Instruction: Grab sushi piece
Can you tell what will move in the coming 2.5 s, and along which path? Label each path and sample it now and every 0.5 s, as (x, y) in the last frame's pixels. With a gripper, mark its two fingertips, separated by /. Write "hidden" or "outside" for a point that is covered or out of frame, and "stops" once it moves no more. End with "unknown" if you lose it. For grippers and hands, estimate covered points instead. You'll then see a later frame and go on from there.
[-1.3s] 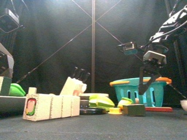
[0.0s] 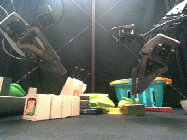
left gripper: (66, 72)/(63, 74) (77, 73)/(75, 79) (102, 76)/(98, 85) (126, 91)/(117, 96) (135, 110)/(125, 110) (137, 113)/(129, 112)
right gripper: (139, 93)/(132, 94) (138, 95)/(132, 96) (146, 89)/(140, 90) (156, 85)/(151, 86) (158, 86)/(153, 87) (158, 87)/(154, 88)

